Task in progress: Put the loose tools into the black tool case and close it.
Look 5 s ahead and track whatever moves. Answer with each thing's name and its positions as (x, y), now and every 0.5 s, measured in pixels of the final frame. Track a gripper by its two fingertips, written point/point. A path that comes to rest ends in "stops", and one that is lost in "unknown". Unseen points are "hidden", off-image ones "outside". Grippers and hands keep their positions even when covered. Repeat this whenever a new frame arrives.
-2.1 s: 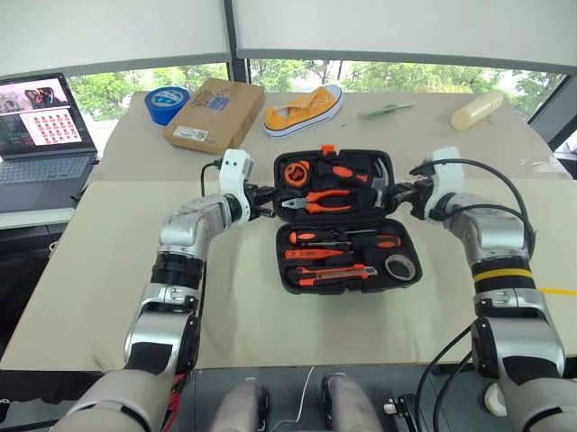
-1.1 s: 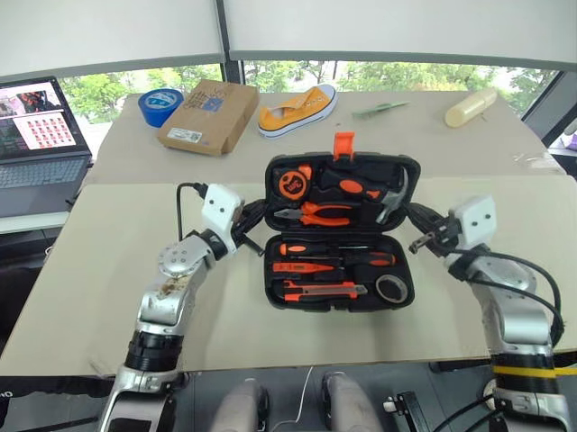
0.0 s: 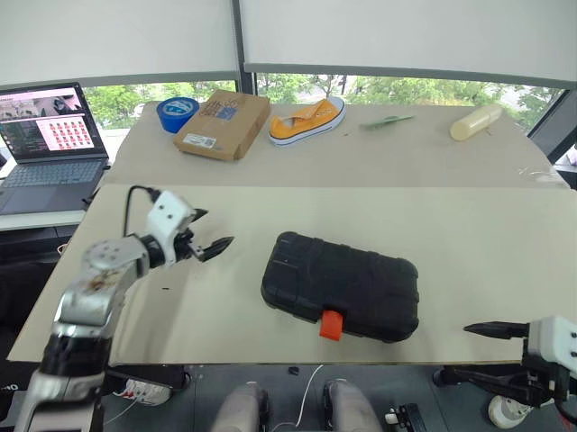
black tool case with orange latch: (341, 286) (341, 286) (344, 273) (341, 269) (340, 269) (340, 269) (337, 267) (334, 264) (332, 262) (332, 262) (325, 254)
left gripper: (208, 212)/(234, 238) (278, 225)/(283, 236) (296, 228)/(297, 232) (338, 256)/(338, 261) (335, 264)/(333, 269) (334, 265)/(331, 269) (338, 264)/(335, 268) (343, 263)/(340, 267) (348, 262)/(345, 267) (348, 263)/(345, 267) (343, 253)/(340, 257)
right gripper: (463, 328)/(442, 373) (401, 338)/(399, 350) (407, 296)/(407, 298) (408, 302)/(408, 305) (386, 298)/(386, 302) (364, 311)/(364, 315) (358, 309)/(358, 313) (356, 303)/(356, 306) (359, 297)/(358, 300) (353, 302)/(353, 305) (346, 289)/(345, 292)

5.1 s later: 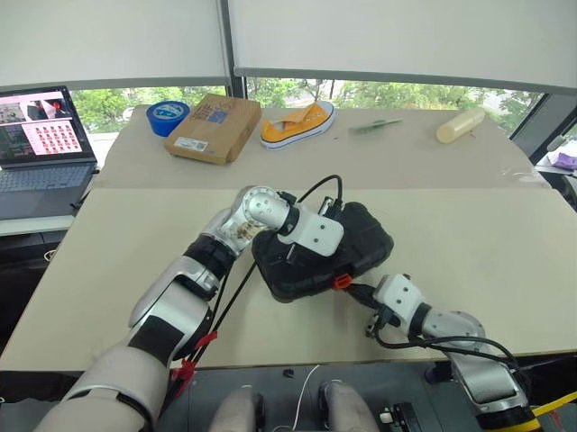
right gripper: (344, 285)/(343, 289) (362, 287)/(352, 296) (352, 280)/(327, 292) (348, 283)/(333, 288) (352, 283)/(334, 291) (357, 283)/(334, 299) (346, 302)/(344, 306) (334, 288)/(331, 291) (346, 286)/(343, 288) (347, 283)/(344, 286) (346, 280)/(343, 282)

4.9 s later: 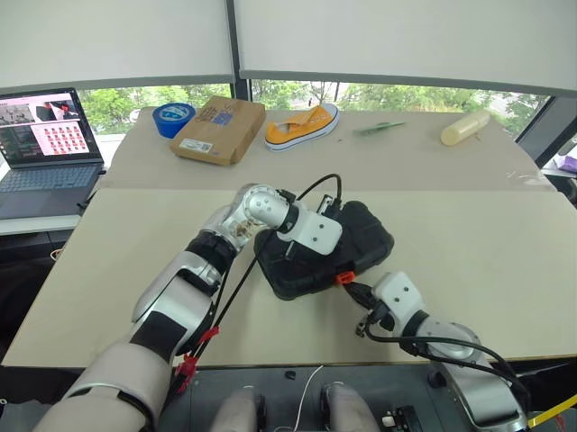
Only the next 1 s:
left gripper: (341, 247)/(338, 252) (336, 246)/(334, 250) (321, 238)/(318, 247)
right gripper: (346, 282)/(343, 284) (345, 271)/(343, 274) (368, 270)/(358, 283)

